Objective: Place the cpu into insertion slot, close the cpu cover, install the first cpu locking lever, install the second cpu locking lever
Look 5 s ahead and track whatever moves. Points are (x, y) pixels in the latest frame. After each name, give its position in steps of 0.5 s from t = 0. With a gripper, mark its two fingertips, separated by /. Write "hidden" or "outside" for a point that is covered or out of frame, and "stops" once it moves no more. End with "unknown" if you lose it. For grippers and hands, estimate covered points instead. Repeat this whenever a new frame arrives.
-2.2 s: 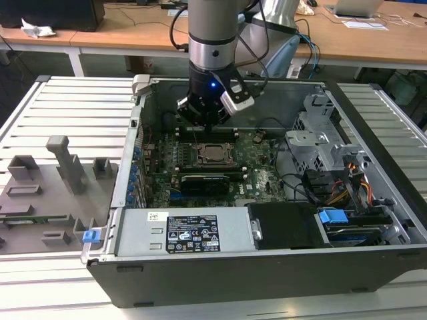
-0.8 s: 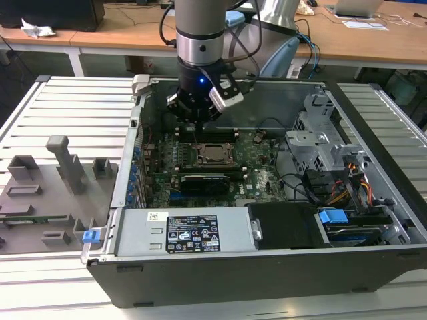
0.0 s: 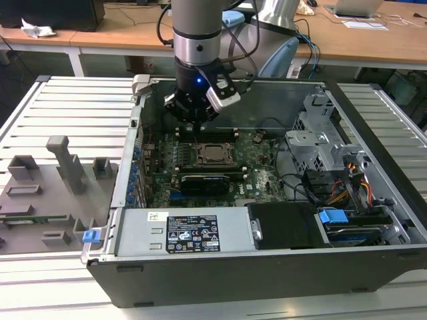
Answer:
gripper: (197, 136)/(197, 136) (195, 136)/(195, 136) (192, 136)/(192, 136) (188, 133)/(188, 133) (187, 131)/(187, 131) (187, 131)/(186, 131) (186, 131)/(186, 131) (187, 131)/(186, 131) (189, 130)/(189, 130) stops

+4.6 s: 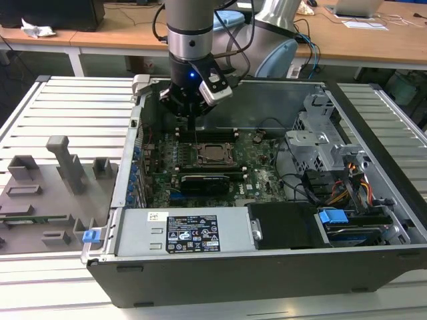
metal cpu locking lever: (196, 136) (196, 136) (196, 136) (196, 136) (196, 136) (197, 136) (197, 136) (199, 136) (206, 137) (210, 138) (210, 138)
gripper: (192, 130)/(192, 130) (191, 131)/(191, 131) (189, 131)/(188, 131) (188, 129)/(188, 129) (189, 129)/(189, 129) (192, 129)/(192, 129) (194, 129)/(194, 129) (196, 129)/(196, 129) (199, 129)/(199, 129) (202, 129)/(202, 129) (203, 129)/(203, 129)

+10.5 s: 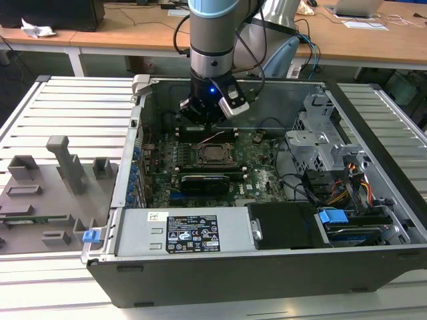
gripper: (208, 136)/(207, 136) (209, 136)/(208, 136) (209, 136)/(209, 136) (209, 136)/(209, 136) (210, 136)/(209, 136) (210, 136)/(210, 136) (212, 136)/(212, 136) (214, 136)/(214, 136) (216, 136)/(216, 137) (218, 137)/(217, 137) (219, 138)/(219, 138)

